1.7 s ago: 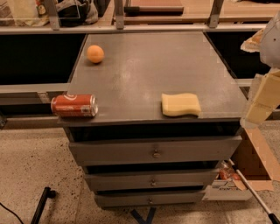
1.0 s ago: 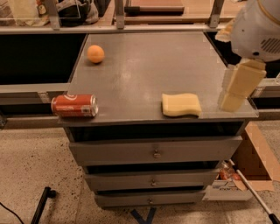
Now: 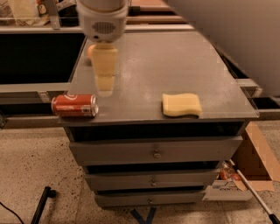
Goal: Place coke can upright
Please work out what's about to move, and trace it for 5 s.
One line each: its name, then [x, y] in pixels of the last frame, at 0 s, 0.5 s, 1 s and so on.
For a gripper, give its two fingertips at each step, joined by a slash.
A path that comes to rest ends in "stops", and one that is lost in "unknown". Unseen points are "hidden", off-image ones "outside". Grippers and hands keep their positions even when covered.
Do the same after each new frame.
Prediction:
robot gripper: [105, 94]/[109, 29] [78, 109]/[83, 45] [63, 115]/[72, 54] [53, 115]/[67, 60] [43, 115]/[63, 66] [45, 123]/[67, 74] [52, 130]/[73, 81] [58, 134]/[77, 84] [59, 132]/[76, 83] [60, 131]/[76, 82] [63, 127]/[73, 87]

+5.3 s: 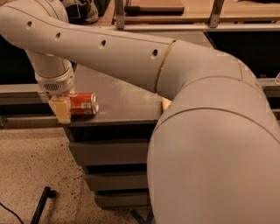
red coke can: [75, 104] [74, 102] [73, 100] [75, 96] [82, 89] [90, 81] [97, 74] [103, 71] [105, 70] [112, 61] [114, 57]
robot gripper: [66, 123]/[71, 91] [64, 120]/[70, 89] [63, 117]/[69, 87] [65, 112]/[71, 83] [71, 103]/[78, 75] [77, 94]/[85, 67] [83, 87]/[91, 61] [89, 81]/[97, 55] [91, 80]/[99, 54] [97, 70]/[105, 44] [99, 65]/[107, 40]

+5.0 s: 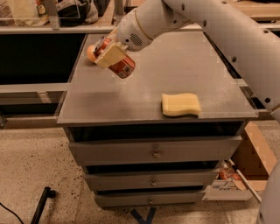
red coke can: [114, 57] [129, 49] [146, 44] [161, 44] [172, 48] [182, 53] [189, 56] [194, 58] [197, 60] [197, 64] [197, 67]
robot gripper: [99, 65]/[107, 40] [115, 54]/[122, 31] [133, 47]/[139, 25] [148, 44]/[155, 24] [161, 48]/[168, 29] [172, 51]/[179, 33] [180, 53]/[187, 37] [184, 55]/[191, 40] [188, 56]/[194, 42] [188, 61]/[195, 46] [188, 64]/[195, 50]

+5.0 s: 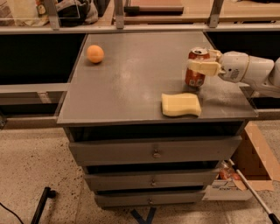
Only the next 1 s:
robot gripper: [188, 64]/[195, 50] [189, 70]/[197, 51] [193, 80]/[204, 51]

